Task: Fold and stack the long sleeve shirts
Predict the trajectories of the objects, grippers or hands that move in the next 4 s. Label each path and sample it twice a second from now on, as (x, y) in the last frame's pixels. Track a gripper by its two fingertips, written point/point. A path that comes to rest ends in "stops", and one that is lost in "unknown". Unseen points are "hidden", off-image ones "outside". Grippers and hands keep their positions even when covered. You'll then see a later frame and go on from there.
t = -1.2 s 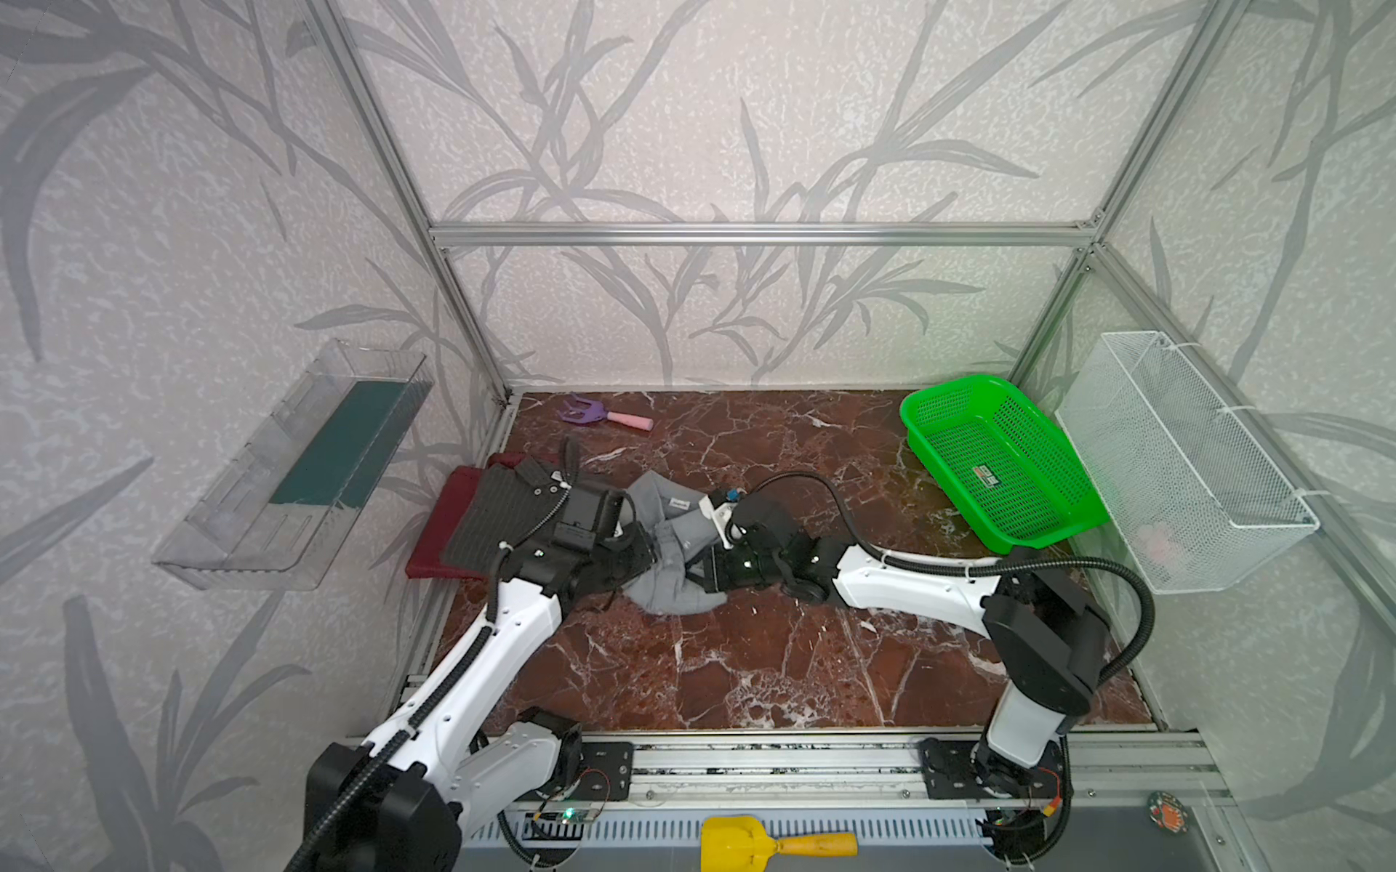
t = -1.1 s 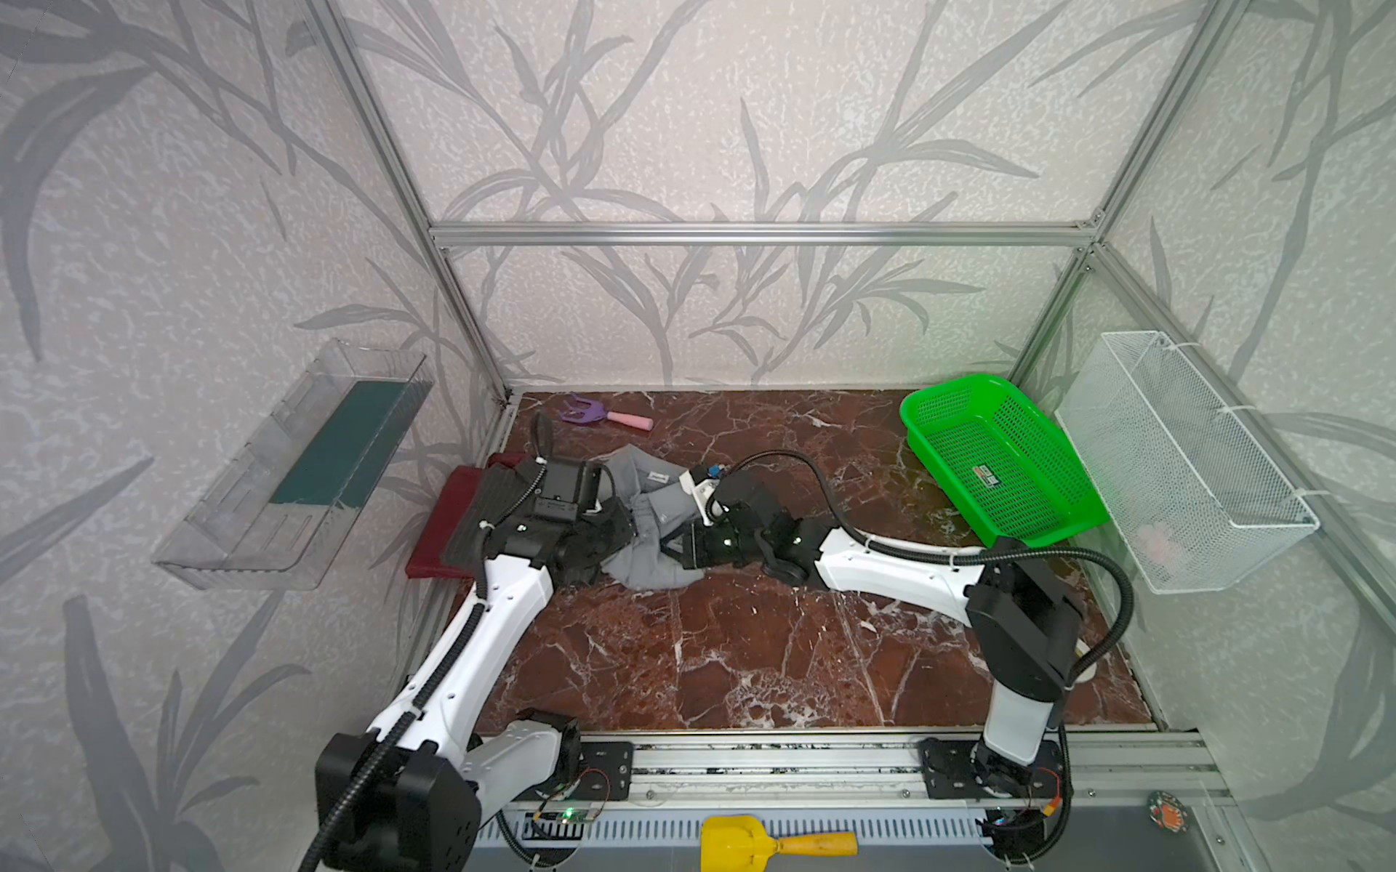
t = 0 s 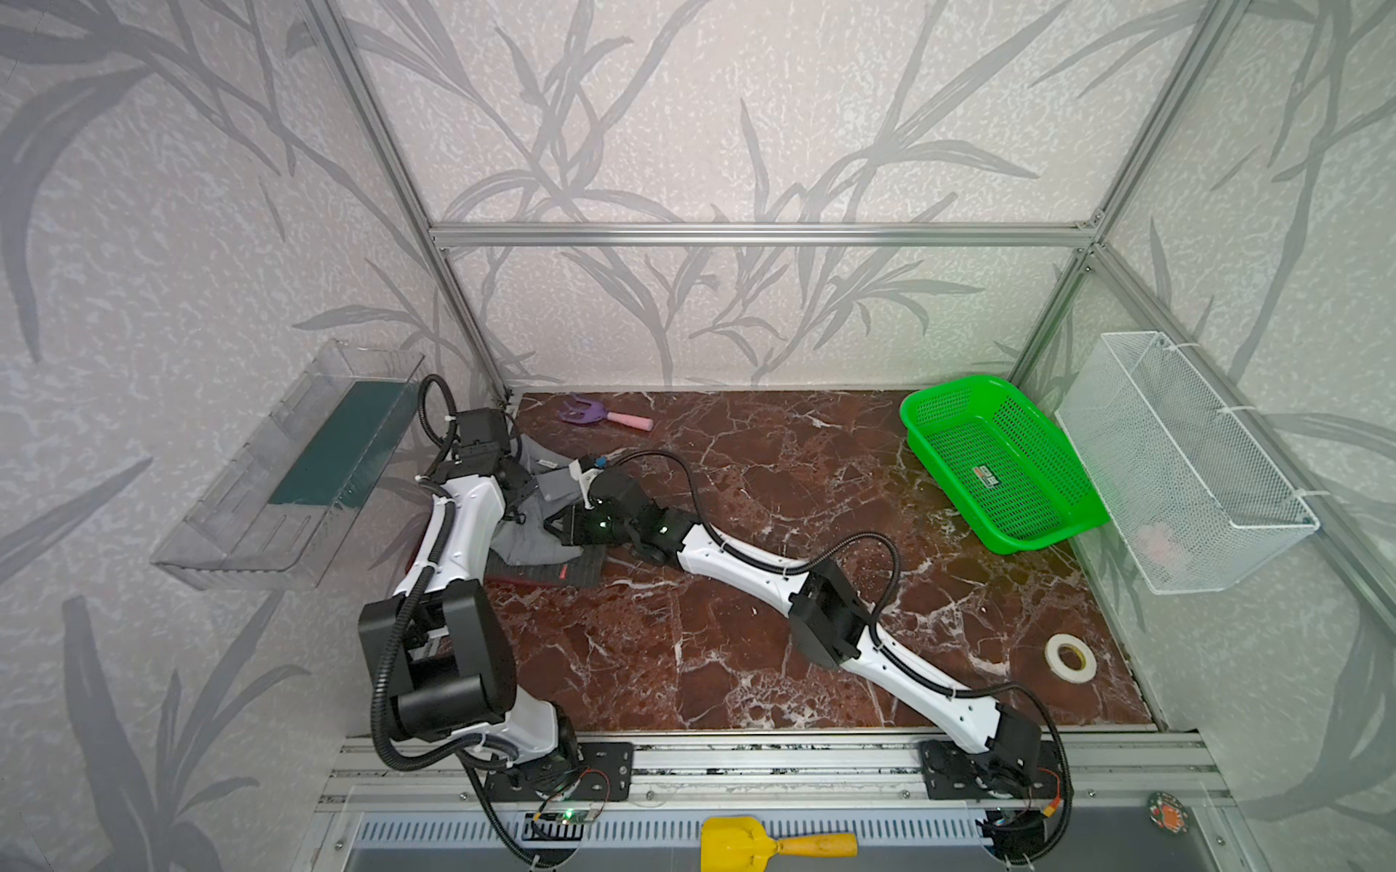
left gripper: (521, 493)/(517, 501) (530, 489)/(527, 505) (539, 485)/(537, 509) (555, 479)/(569, 508) (571, 499)/(591, 526) (582, 520)/(599, 543) (588, 518)/(603, 540) stops
right gripper: (548, 521)/(550, 530) (548, 509)/(552, 526) (549, 497)/(554, 522) (648, 460)/(653, 487) (806, 458)/(811, 490) (896, 504)/(899, 533) (902, 520)/(904, 546) stops

